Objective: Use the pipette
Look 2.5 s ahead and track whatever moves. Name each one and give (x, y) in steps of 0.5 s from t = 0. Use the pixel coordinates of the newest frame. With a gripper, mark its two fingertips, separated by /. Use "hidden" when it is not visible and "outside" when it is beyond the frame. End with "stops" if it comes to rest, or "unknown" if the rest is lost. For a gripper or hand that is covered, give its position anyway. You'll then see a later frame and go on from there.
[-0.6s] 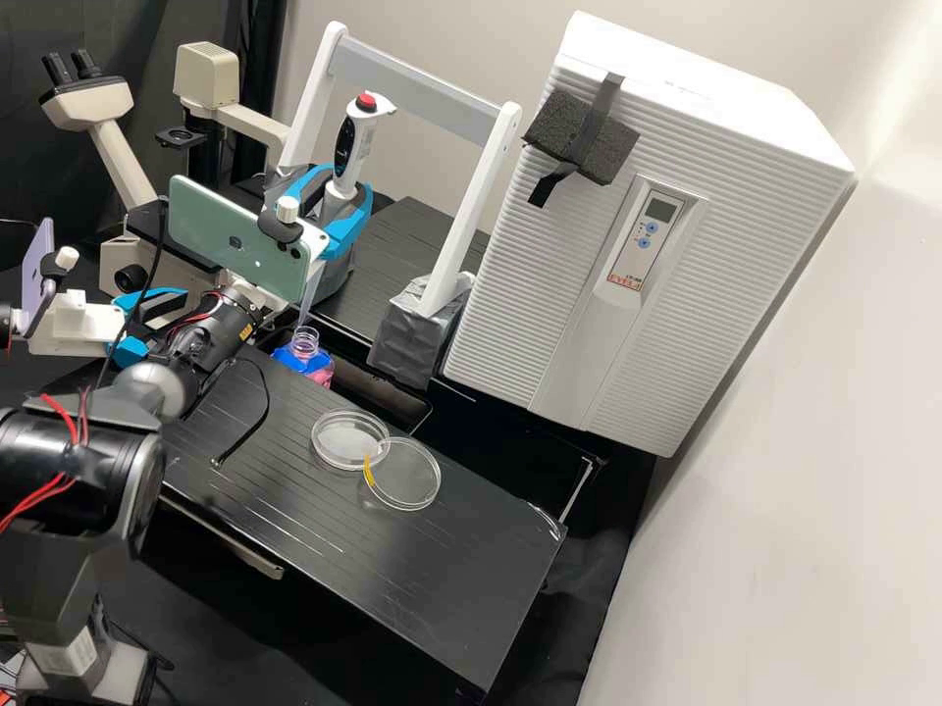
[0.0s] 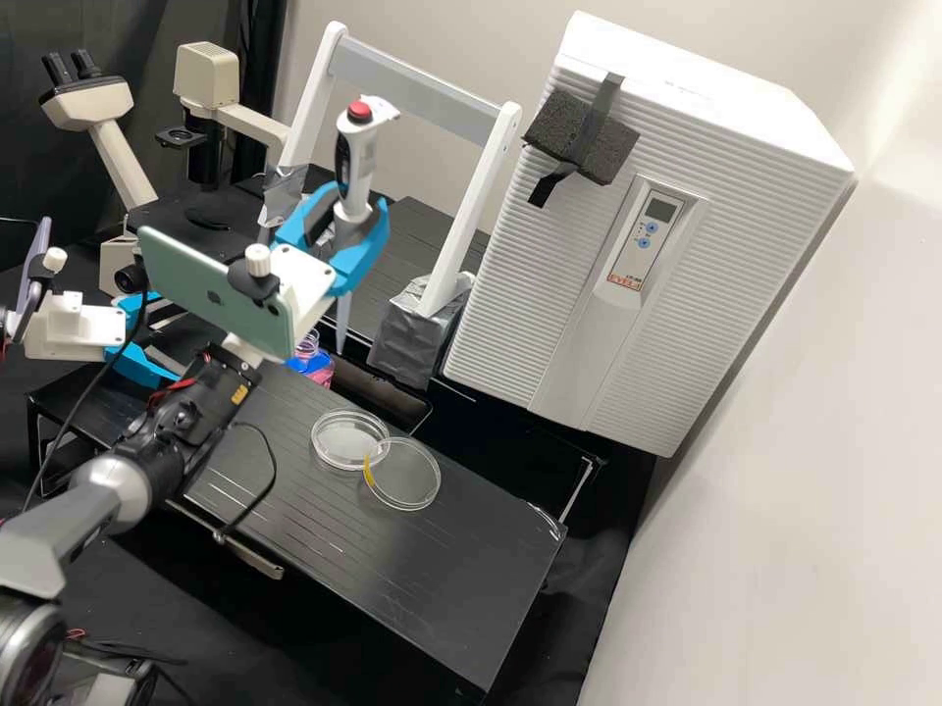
white pipette with red button: (353, 210) (378, 266) (382, 279) (380, 277) (356, 212) (337, 159)
robot's left gripper: (177, 380)/(179, 298) (174, 391)/(182, 305) (172, 396)/(183, 309) (172, 396)/(183, 309) (182, 353)/(182, 270) (190, 277)/(168, 201)
robot's right gripper: (380, 214)/(340, 193) (402, 270)/(365, 248) (401, 282)/(364, 261) (410, 289)/(374, 269) (408, 243)/(371, 223) (374, 154)/(336, 144)

